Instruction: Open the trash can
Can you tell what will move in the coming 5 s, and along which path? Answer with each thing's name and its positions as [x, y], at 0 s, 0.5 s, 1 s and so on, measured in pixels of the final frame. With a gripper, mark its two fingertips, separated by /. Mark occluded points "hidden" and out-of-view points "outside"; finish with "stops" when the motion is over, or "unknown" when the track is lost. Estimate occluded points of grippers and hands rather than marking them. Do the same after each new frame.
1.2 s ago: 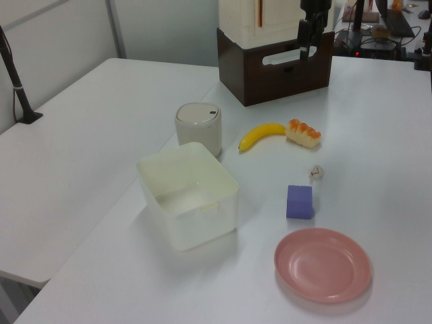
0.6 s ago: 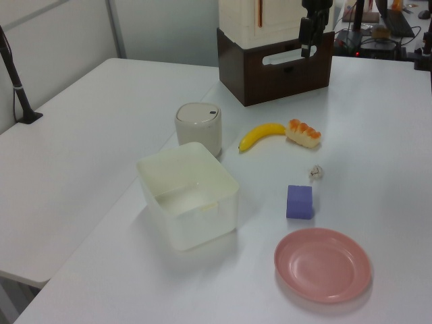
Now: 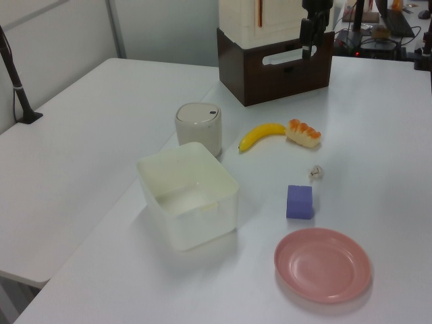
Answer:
gripper: [319, 46]/[307, 58] [319, 46]/[307, 58] [319, 46]/[307, 58] [319, 46]/[308, 58] [319, 46]/[308, 58] [318, 47]/[307, 59] [317, 51]/[307, 64] [293, 62]/[287, 67] [242, 82]/[242, 82] [219, 93]/[218, 93] [208, 112]/[208, 113]

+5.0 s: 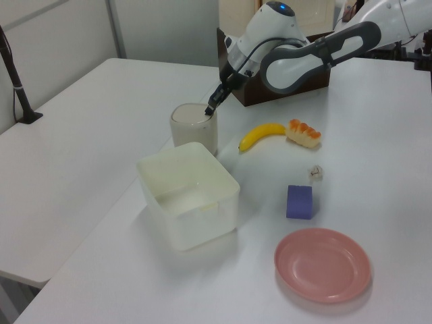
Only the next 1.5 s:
gripper: [209, 112]/[208, 113] [206, 102]/[206, 102] [280, 70]/[278, 74] [308, 59]/[302, 71]

